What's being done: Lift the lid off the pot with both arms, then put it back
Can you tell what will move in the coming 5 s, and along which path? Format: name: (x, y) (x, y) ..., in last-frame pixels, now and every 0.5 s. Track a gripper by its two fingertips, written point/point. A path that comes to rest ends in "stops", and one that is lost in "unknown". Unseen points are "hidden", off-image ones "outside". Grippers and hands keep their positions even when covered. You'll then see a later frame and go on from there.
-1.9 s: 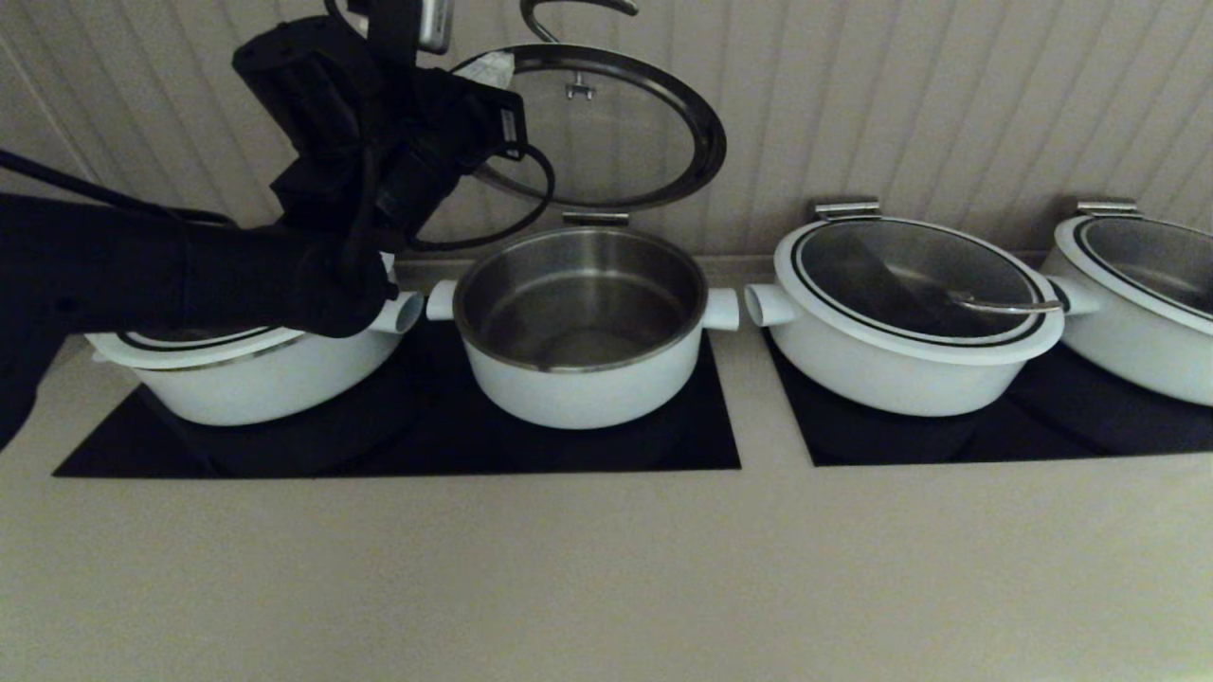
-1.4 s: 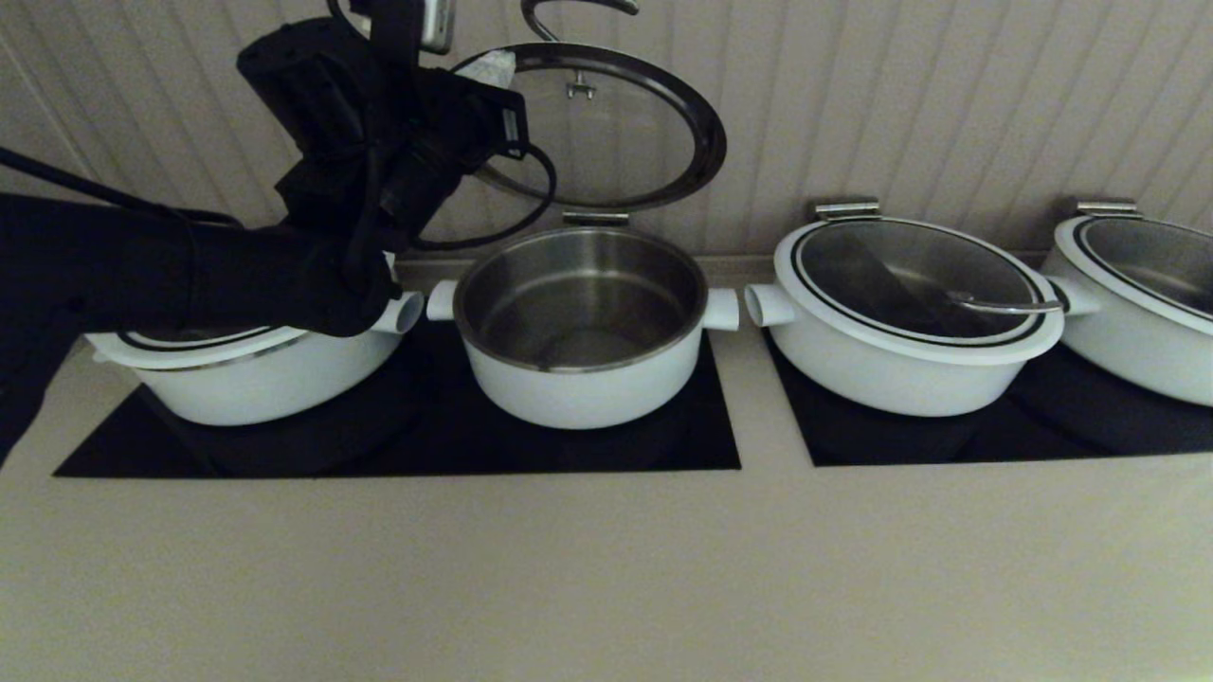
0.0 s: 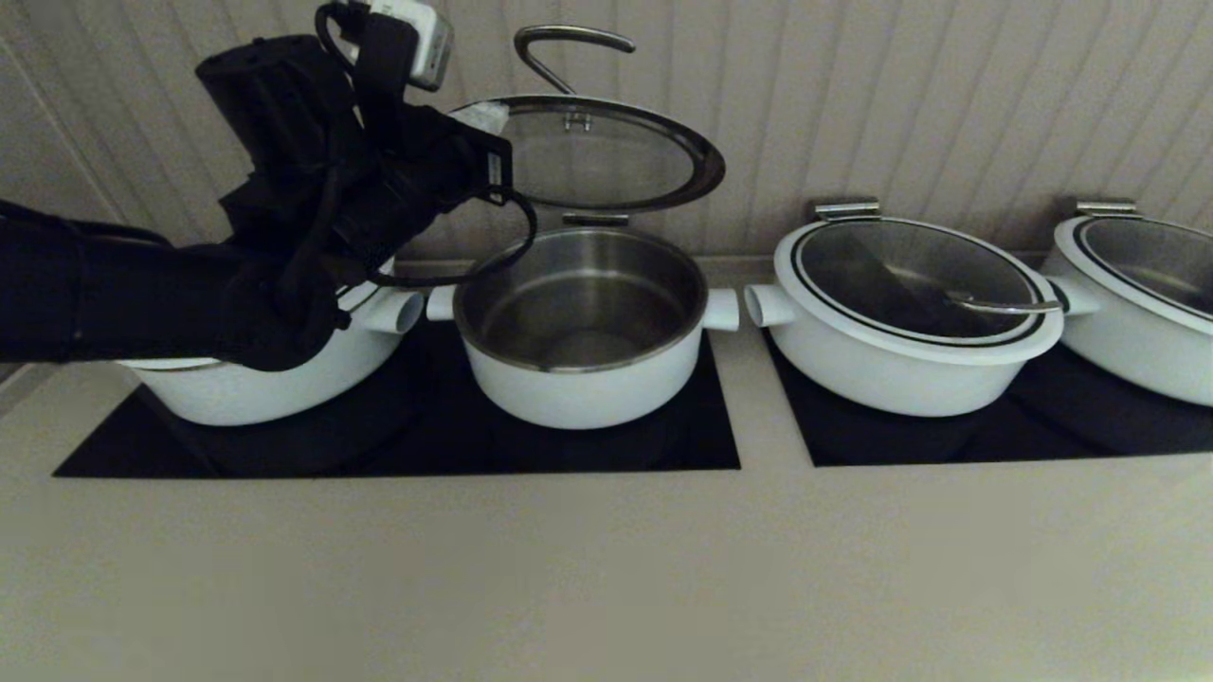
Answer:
glass pot lid with white rim and metal handle: (578, 150) (576, 155) (576, 155) (576, 155) (576, 155) (576, 155) (576, 155) (576, 157) (576, 169) (576, 182) (576, 191)
robot's left gripper: (499, 111)/(502, 112) (490, 138)/(493, 139) (457, 147)/(460, 148) (427, 62)/(430, 63) (460, 12)/(463, 14) (449, 43)/(452, 46) (460, 84)/(462, 87) (465, 103)/(467, 105) (469, 117)/(471, 119) (468, 133)/(471, 136) (463, 164)/(465, 166)

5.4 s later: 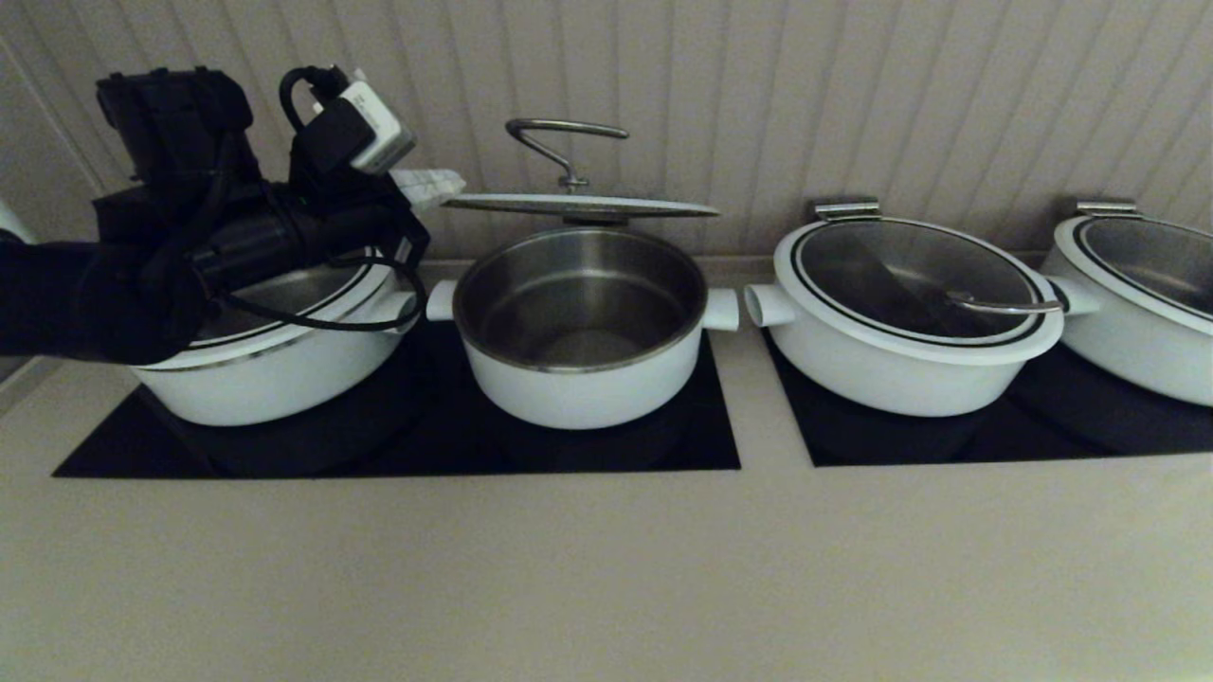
glass pot lid with white rim and metal handle: (576, 199) (576, 208) (577, 221) (578, 234) (578, 245) (578, 259) (578, 275) (578, 286) (578, 295) stops
robot's left gripper: (461, 181)/(463, 183) (464, 196)/(466, 199) (466, 208)/(468, 210) (468, 231)/(470, 233) (468, 249)/(470, 252) (471, 281)/(473, 283) (477, 302)/(479, 304) (492, 333)/(494, 335) (505, 340)/(507, 342) (503, 363)/(505, 365) (495, 354)/(497, 357)

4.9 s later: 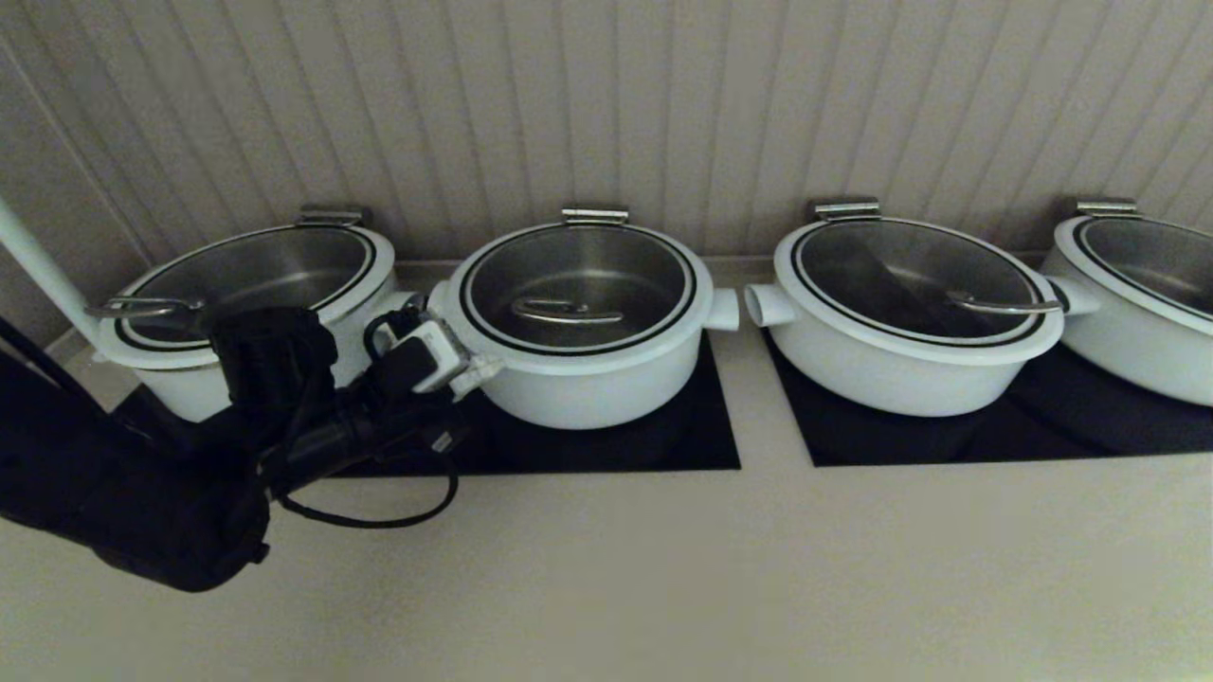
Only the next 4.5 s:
robot's left gripper: (499, 359)/(501, 361) (473, 359)/(475, 362) (377, 365)/(380, 367) (200, 376)/(205, 378) (67, 554)/(73, 555) outside outside stops

